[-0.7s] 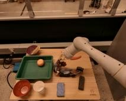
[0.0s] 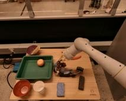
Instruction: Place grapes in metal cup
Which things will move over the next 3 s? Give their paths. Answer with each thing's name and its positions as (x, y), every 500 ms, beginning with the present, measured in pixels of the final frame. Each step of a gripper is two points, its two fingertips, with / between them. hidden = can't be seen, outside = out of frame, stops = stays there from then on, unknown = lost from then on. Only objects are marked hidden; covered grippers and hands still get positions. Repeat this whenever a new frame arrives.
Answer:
dark red grapes: (61, 65) (60, 65) (59, 64) (58, 64) (58, 65) (58, 66) (57, 70)
robot's right gripper: (61, 61)/(60, 60) (60, 61)/(59, 60) (59, 60)/(58, 59) (58, 60)/(57, 59) (57, 61)/(57, 60) (59, 65)/(54, 58) (62, 67)/(52, 56)

